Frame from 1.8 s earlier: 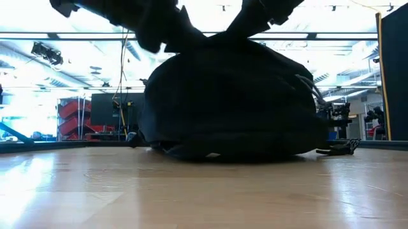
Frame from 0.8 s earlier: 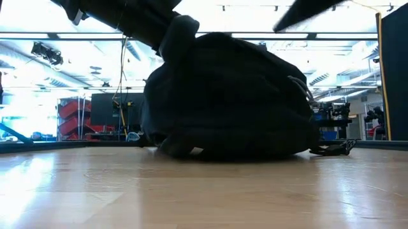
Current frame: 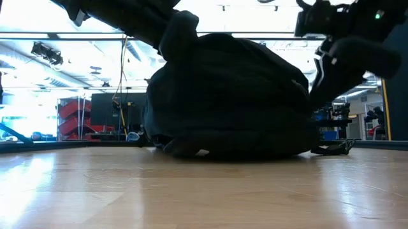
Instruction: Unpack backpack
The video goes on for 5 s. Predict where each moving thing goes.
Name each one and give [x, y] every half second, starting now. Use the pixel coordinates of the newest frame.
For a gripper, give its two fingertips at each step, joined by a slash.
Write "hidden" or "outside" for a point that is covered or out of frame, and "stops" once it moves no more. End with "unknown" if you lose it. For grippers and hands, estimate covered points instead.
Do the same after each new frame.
black backpack: [228, 99] [227, 101] [224, 78] [221, 68] [218, 73] [212, 82] [211, 94] [217, 100] [235, 102] [239, 101] [238, 102]
robot's left gripper: [216, 58]/[216, 58] [210, 62]/[210, 62] [183, 7]/[183, 7] outside outside [178, 9]/[178, 9] [195, 46]/[195, 46] [197, 55]/[197, 55] [204, 57]/[204, 57] [211, 54]/[211, 54] [215, 48]/[215, 48]
robot's right gripper: [308, 108]/[306, 105] [321, 111]/[321, 110] [334, 100]/[334, 100] [329, 97]/[329, 97] [328, 94]/[328, 91] [271, 55]/[274, 54] [237, 39]/[237, 42] outside [243, 86]/[244, 85] [239, 19]/[240, 23] [221, 81]/[224, 81]

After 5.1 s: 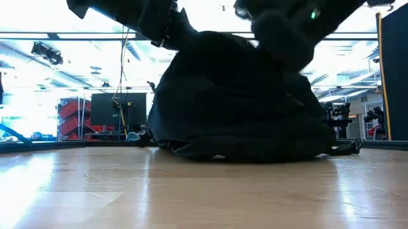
black backpack: [238, 102] [234, 106] [229, 110] [224, 114] [235, 123] [233, 126] [235, 123] [235, 125] [236, 123] stops
robot's left gripper: [214, 49]/[214, 49] [200, 31]/[200, 31] [178, 19]/[178, 19] [161, 53]/[161, 53] [146, 99]/[146, 99] [147, 122]/[147, 122] [150, 121]/[150, 121] stops
robot's right gripper: [224, 97]/[226, 96] [248, 120]/[248, 120] [283, 148]/[283, 148] [294, 154]/[294, 154] [298, 155]/[298, 155] [276, 107]/[275, 108] [249, 64]/[249, 65] [254, 134]/[256, 125] [257, 131]/[262, 118] [251, 109]/[256, 106] [245, 113]/[250, 114]

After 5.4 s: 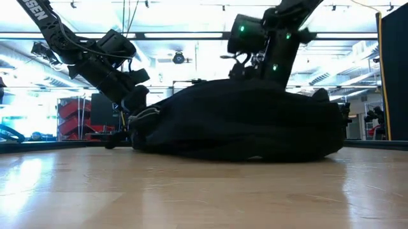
blue notebook: hidden hidden [259, 94] [291, 58] [352, 88] [375, 129] [374, 148] stops
robot's right gripper: [251, 138]/[255, 134] [257, 150]/[257, 147] [250, 112]/[250, 112] [267, 58]/[267, 58] [354, 105]/[354, 105] [401, 150]/[401, 148] [378, 124]/[377, 118] [289, 74]/[293, 75] [252, 121]/[258, 119] [261, 151]/[262, 150] [261, 98]/[261, 98]

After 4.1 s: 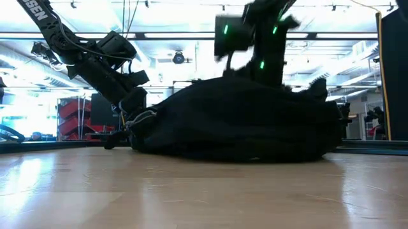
thin grey cable: hidden hidden hidden [215, 50] [226, 39] [306, 62] [353, 103] [354, 144] [357, 146] stops
robot's right gripper: [257, 134]/[262, 131] [262, 145]/[262, 145] [259, 81]/[259, 81] outside outside [312, 42]/[312, 42] [375, 95]/[375, 95] [362, 126]/[364, 125] [350, 110]/[355, 104] [285, 75]/[294, 79] [223, 55]/[228, 62]

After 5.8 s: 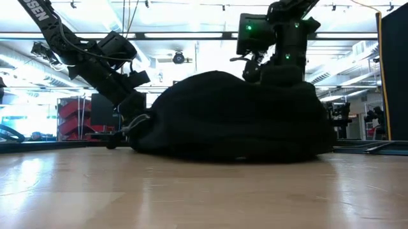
black backpack: [233, 118] [229, 120] [231, 115] [232, 110] [229, 104] [224, 100] [222, 99] [221, 99] [212, 101] [210, 102] [193, 105]
white mesh pouch with yellow trim: hidden hidden hidden hidden hidden [205, 88] [205, 88] [205, 89] [199, 85] [184, 59] [167, 97]
robot's left gripper: [150, 125]/[150, 125] [151, 124]/[151, 124] [153, 122]/[153, 122] [173, 79]/[174, 79] [180, 20]/[180, 14] [197, 36]/[199, 37] [216, 55]/[222, 65] [216, 68]/[219, 74] [209, 68]/[209, 68] [200, 15]/[200, 15] outside
robot's right gripper: [279, 132]/[282, 133] [274, 159]/[278, 157] [258, 144]/[259, 144] [237, 76]/[237, 76] [229, 70]/[230, 70] [221, 61]/[221, 61] [220, 58]/[220, 58] [223, 59]/[223, 60] [233, 31]/[232, 37] [234, 96]/[236, 96] [234, 130]/[238, 129]

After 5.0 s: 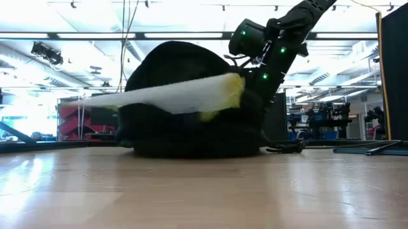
black backpack: [193, 105] [191, 105] [189, 106] [189, 106] [189, 106] [187, 106] [187, 106] [195, 107] [201, 104] [204, 104] [212, 112]
white mesh pouch with yellow trim: [167, 97] [161, 102] [155, 103] [152, 107] [151, 111] [146, 108] [125, 77] [105, 59] [92, 86] [89, 121] [92, 122]
robot's left gripper: outside outside [201, 73]/[200, 90] [211, 110]/[209, 128] [205, 106]/[206, 123] [200, 122]/[201, 131] outside outside outside [26, 46]/[26, 46] [58, 68]/[58, 68]
robot's right gripper: [234, 130]/[238, 129] [229, 127]/[232, 127] [228, 127]/[232, 127] [227, 127]/[231, 127] [223, 124]/[227, 125] [221, 123]/[225, 123] [241, 129]/[245, 126] [237, 124]/[241, 121] [235, 115]/[238, 112] [218, 53]/[222, 54] outside

